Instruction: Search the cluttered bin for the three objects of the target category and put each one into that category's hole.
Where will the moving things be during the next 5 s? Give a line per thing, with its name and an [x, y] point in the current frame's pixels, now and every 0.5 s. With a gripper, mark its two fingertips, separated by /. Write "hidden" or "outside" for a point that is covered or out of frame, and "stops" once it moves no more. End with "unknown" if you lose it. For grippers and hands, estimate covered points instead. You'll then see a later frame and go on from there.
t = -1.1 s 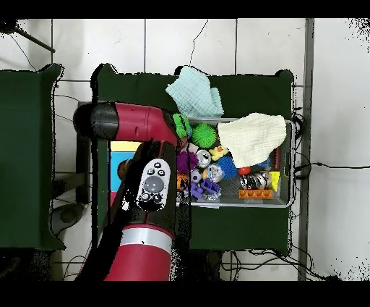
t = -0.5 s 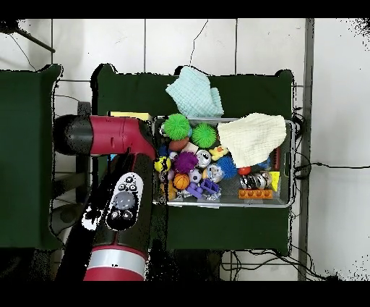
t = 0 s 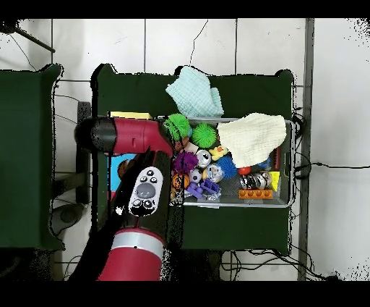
gripper: [138, 131]/[138, 131] [141, 127]/[141, 127] [140, 124]/[140, 124] [140, 124]/[140, 124] [141, 124]/[141, 124] [141, 125]/[141, 125] [141, 127]/[141, 127] [137, 133]/[137, 133] [135, 143]/[135, 143] [136, 147]/[136, 147] [137, 152]/[137, 152]

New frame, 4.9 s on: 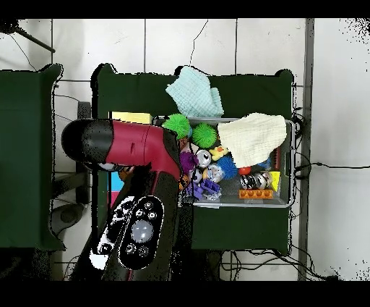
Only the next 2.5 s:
gripper: [137, 152]/[137, 152] [138, 148]/[138, 148] [138, 147]/[138, 147] [137, 148]/[137, 148] [133, 148]/[133, 148] [127, 148]/[127, 148]

